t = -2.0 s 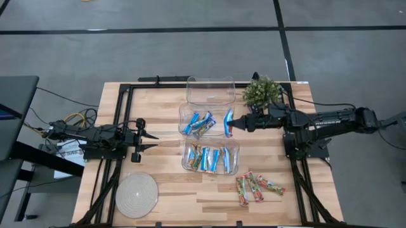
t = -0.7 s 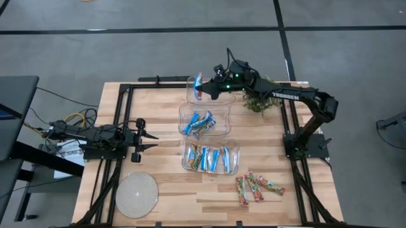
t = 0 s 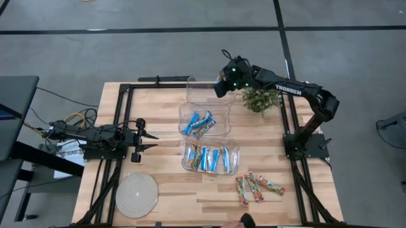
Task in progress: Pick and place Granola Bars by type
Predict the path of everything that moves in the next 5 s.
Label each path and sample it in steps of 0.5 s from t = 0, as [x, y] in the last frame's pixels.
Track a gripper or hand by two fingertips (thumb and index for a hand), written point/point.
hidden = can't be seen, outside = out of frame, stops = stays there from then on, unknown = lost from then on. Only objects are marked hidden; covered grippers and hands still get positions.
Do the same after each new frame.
red and blue granola bar: [220, 81] [225, 87] [226, 92] [227, 93] [227, 94] stops
hand: [240, 227]/[244, 224] [235, 226]/[242, 223] [230, 224]/[239, 218] [228, 223]/[240, 215] [228, 223]/[240, 214] [229, 223]/[241, 215] [229, 224]/[242, 217] outside outside outside outside
robot's right gripper: [216, 87]/[218, 86] [218, 91]/[220, 90] [220, 92]/[222, 91] [224, 94]/[226, 93] [224, 93]/[226, 93] [222, 93]/[228, 91] [217, 94]/[223, 92] [214, 96]/[218, 93] [215, 120]/[217, 115] [229, 159]/[227, 151] [250, 182]/[247, 173]

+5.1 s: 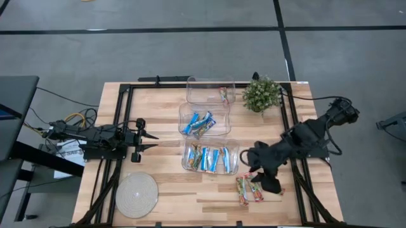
red and green granola bar: [270, 185] [270, 185] [270, 185] [270, 185] [270, 185] [270, 185] [270, 185] [270, 185] [268, 185] [265, 185] [261, 186]
robot's right gripper: [254, 182]/[252, 173] [264, 181]/[266, 173] [275, 176]/[278, 168] [275, 177]/[278, 170] [275, 179]/[278, 172] [271, 188]/[275, 178] [272, 190]/[274, 180] [270, 192]/[272, 182] [269, 189]/[271, 182] [266, 186]/[268, 183] [261, 188]/[262, 186]

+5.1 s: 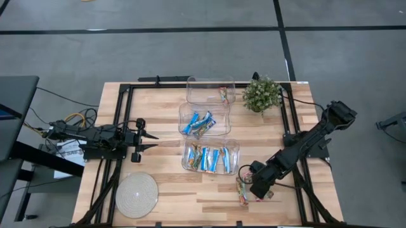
red and green granola bar: [261, 186] [248, 178] [236, 170] [224, 160] [218, 142] [207, 116] [205, 101] [207, 92] [214, 91] [218, 93] [218, 95]
hand: outside outside outside outside outside outside outside outside [220, 227]/[229, 224] [214, 226]/[227, 220] [211, 225]/[226, 217]
robot's right gripper: [260, 189]/[262, 187] [256, 194]/[257, 192] [238, 187]/[238, 186] [222, 163]/[222, 162] [216, 144]/[216, 144] [206, 118]/[206, 118] [200, 103]/[201, 102] [203, 92]/[205, 92] [211, 90]/[213, 89] [214, 93]/[216, 92] [214, 95]/[216, 94]

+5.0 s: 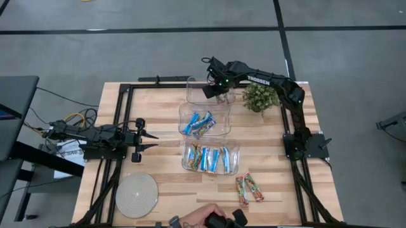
hand: [211, 225]/[226, 217] [213, 225]/[226, 213] [214, 225]/[228, 212] [215, 225]/[228, 212] [214, 226]/[229, 214] [218, 227]/[232, 224] outside outside outside outside outside
robot's right gripper: [214, 95]/[216, 94] [215, 93]/[217, 93] [216, 93]/[218, 92] [217, 93]/[219, 93] [216, 93]/[218, 93] [212, 96]/[214, 95] [211, 98]/[212, 97] [219, 114]/[219, 112] [230, 139]/[229, 136] [244, 165]/[243, 162] [257, 178]/[256, 175]

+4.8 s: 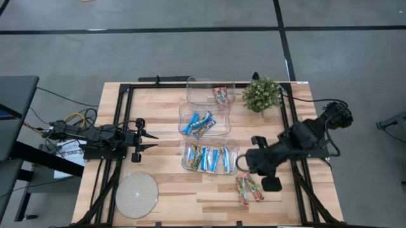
red and green granola bar: [254, 187] [254, 187] [254, 187] [254, 187] [253, 187] [252, 188] [250, 188] [246, 188] [243, 185] [238, 174] [229, 156]
robot's right gripper: [253, 173]/[252, 170] [260, 178]/[261, 175] [261, 176]/[262, 174] [258, 184]/[260, 182] [253, 192]/[259, 184] [249, 195]/[255, 187] [251, 192]/[253, 188] [248, 186]/[249, 184] [246, 183]/[247, 182] [238, 178]/[239, 177] [222, 161]/[223, 160]

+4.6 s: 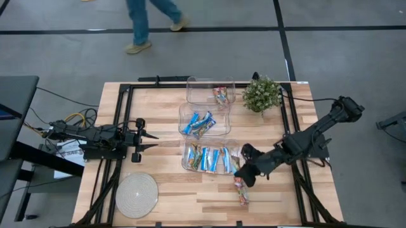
red and green granola bar: [237, 171] [227, 152] [218, 132] [217, 110] [213, 94] [211, 91] [213, 93] stops
hand: outside outside outside outside outside outside [214, 227]/[221, 226] [213, 225]/[219, 222] [212, 222]/[218, 219] stops
robot's right gripper: [236, 175]/[236, 174] [220, 157]/[221, 156] [216, 137]/[216, 136] [216, 110]/[217, 109] [209, 96]/[210, 95] [206, 93]/[207, 92] [210, 94]/[211, 94] stops

